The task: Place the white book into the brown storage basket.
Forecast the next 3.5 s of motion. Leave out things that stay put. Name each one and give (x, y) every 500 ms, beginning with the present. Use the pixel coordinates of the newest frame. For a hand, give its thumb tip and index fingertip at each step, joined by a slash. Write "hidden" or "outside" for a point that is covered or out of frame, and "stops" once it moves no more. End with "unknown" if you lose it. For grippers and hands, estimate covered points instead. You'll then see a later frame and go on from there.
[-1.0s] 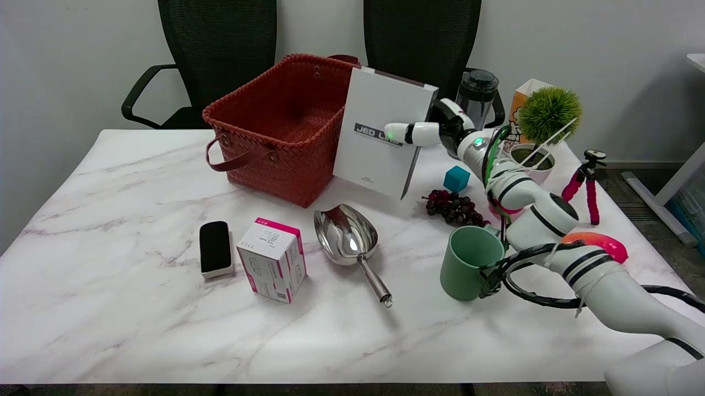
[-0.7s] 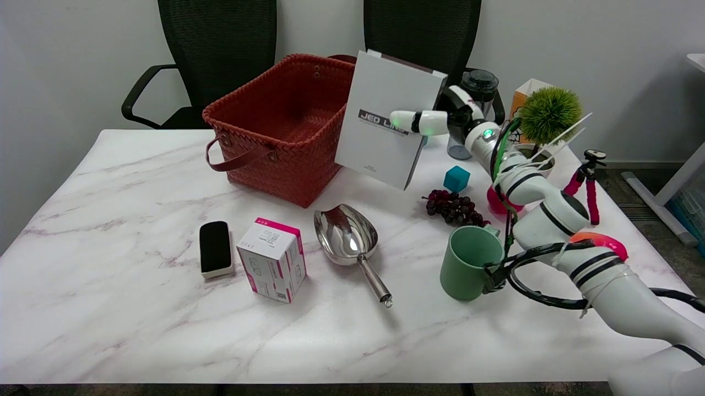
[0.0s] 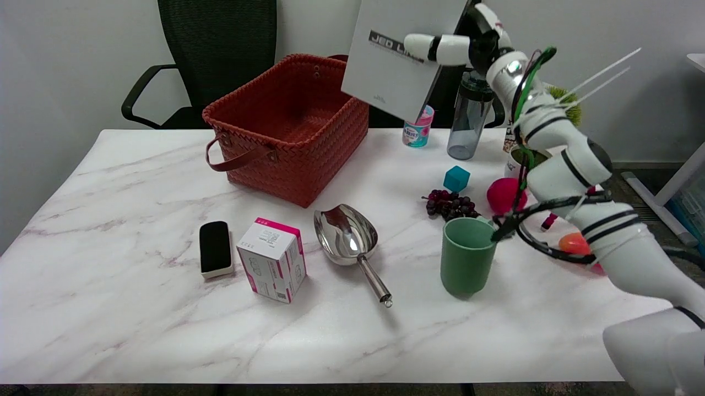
white book: (403, 52) (358, 8) (282, 8) (251, 33) (250, 61) (263, 69) (285, 91) (306, 112)
white robot hand: (405, 44)/(430, 20) outside outside (257, 15)/(270, 5) (254, 49)/(269, 24) (265, 57)/(278, 32) (274, 66)/(283, 42) (284, 75)/(288, 52)

